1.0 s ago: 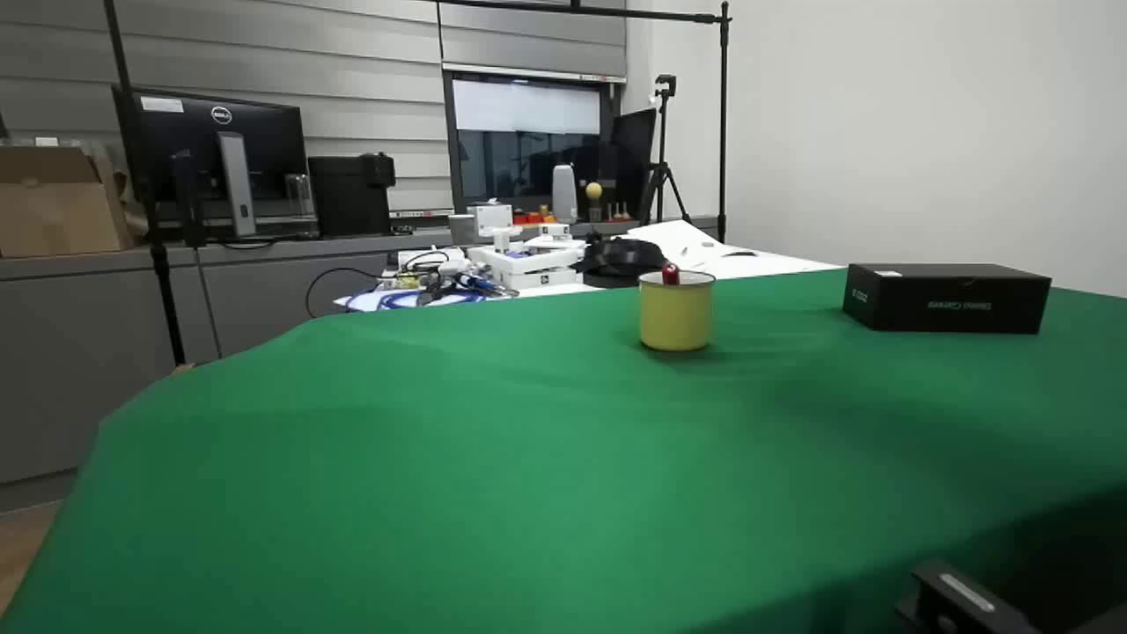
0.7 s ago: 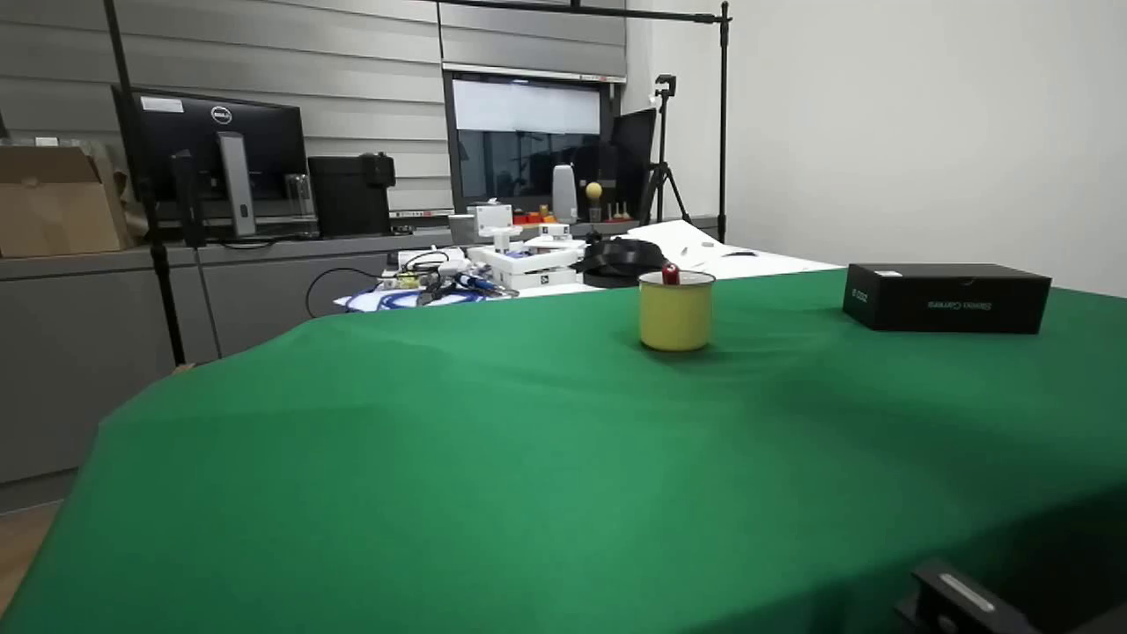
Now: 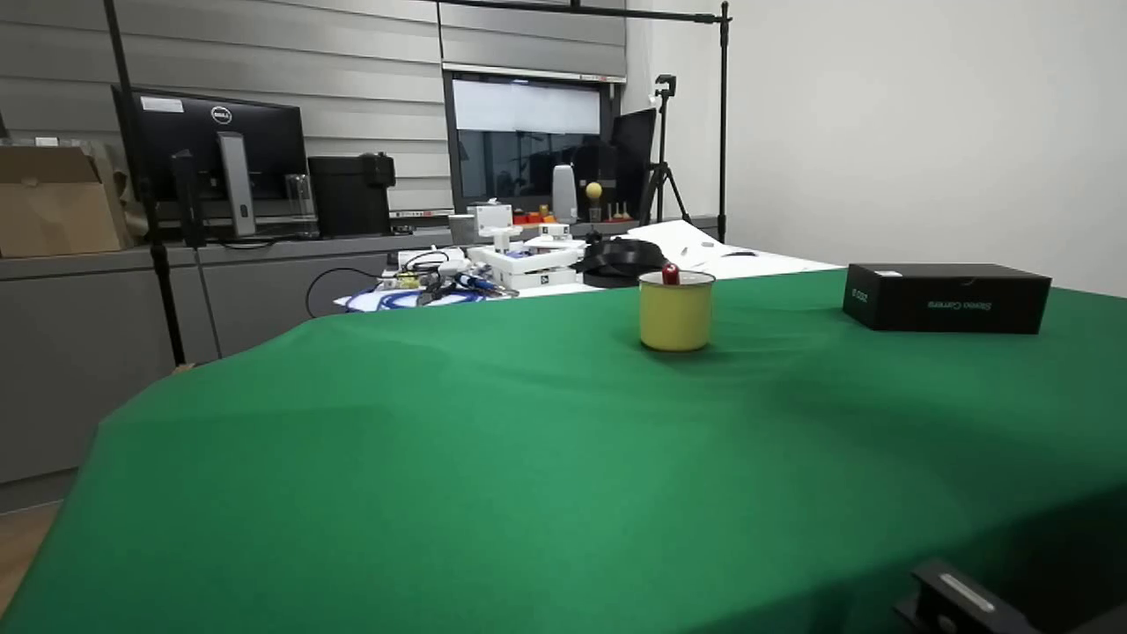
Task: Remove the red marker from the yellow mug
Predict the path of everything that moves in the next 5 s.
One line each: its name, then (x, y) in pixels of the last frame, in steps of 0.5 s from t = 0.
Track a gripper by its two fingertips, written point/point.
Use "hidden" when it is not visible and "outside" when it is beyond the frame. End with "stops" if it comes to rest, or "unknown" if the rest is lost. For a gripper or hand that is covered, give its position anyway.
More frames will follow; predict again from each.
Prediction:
red marker: (671, 303) (671, 303) (671, 303) (671, 303) (671, 303) (671, 303) (671, 303) (671, 303) (671, 291) (669, 248) (668, 205)
gripper: outside (1031, 6)/outside (891, 78)/(838, 57) (771, 134)/(696, 123) (711, 184)/(637, 173) (701, 218)/(630, 206) (702, 249)/(630, 238) (702, 272)/(629, 261) (684, 288)/(644, 282) (673, 278)/(655, 276) (674, 196)/(656, 193)

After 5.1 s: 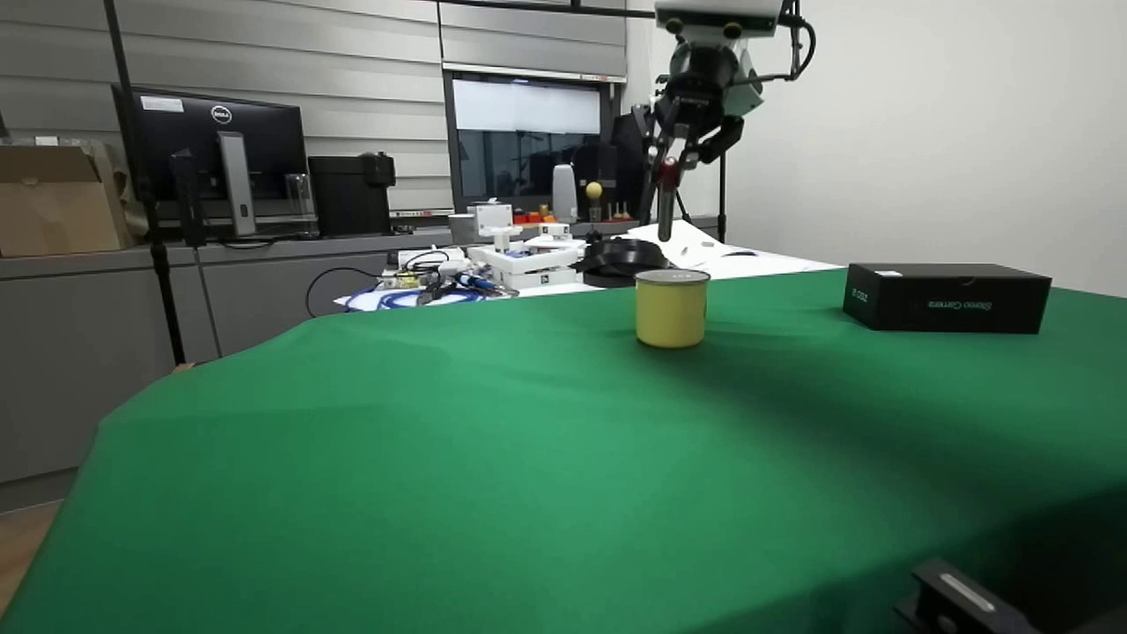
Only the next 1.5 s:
red marker: (667, 199) (695, 188) (731, 254) (745, 306)
gripper: (675, 183)/(657, 180) (713, 178)/(696, 175) (753, 256)/(737, 254) (768, 323)/(753, 321)

